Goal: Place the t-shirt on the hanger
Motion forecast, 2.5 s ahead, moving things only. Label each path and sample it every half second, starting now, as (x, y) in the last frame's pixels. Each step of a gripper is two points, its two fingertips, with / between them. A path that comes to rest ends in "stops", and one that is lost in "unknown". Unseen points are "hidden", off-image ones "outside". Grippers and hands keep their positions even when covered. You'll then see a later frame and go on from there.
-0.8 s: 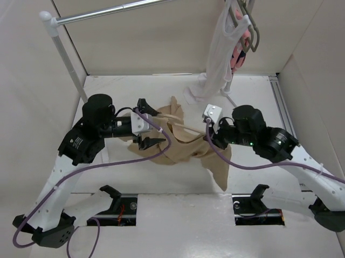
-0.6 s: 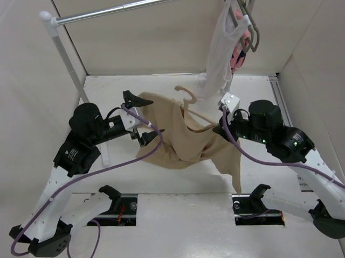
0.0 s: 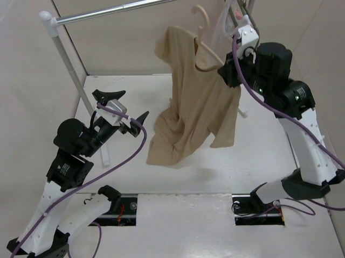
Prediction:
tan t-shirt: (194, 98) (202, 78) (206, 70) (208, 67) stops
beige hanger: (201, 45) (216, 18) (222, 10) (222, 14) stops
robot's left gripper: (126, 90)/(149, 111) (124, 101)/(146, 120) (126, 102)/(147, 121) (126, 102)/(147, 122) (124, 124)/(143, 138) (116, 129)/(137, 139)
robot's right gripper: (220, 69)/(221, 68) (231, 48)/(232, 48) (230, 40)/(231, 40) (228, 57)/(249, 54) (250, 101)/(275, 97) (237, 142)/(254, 147)

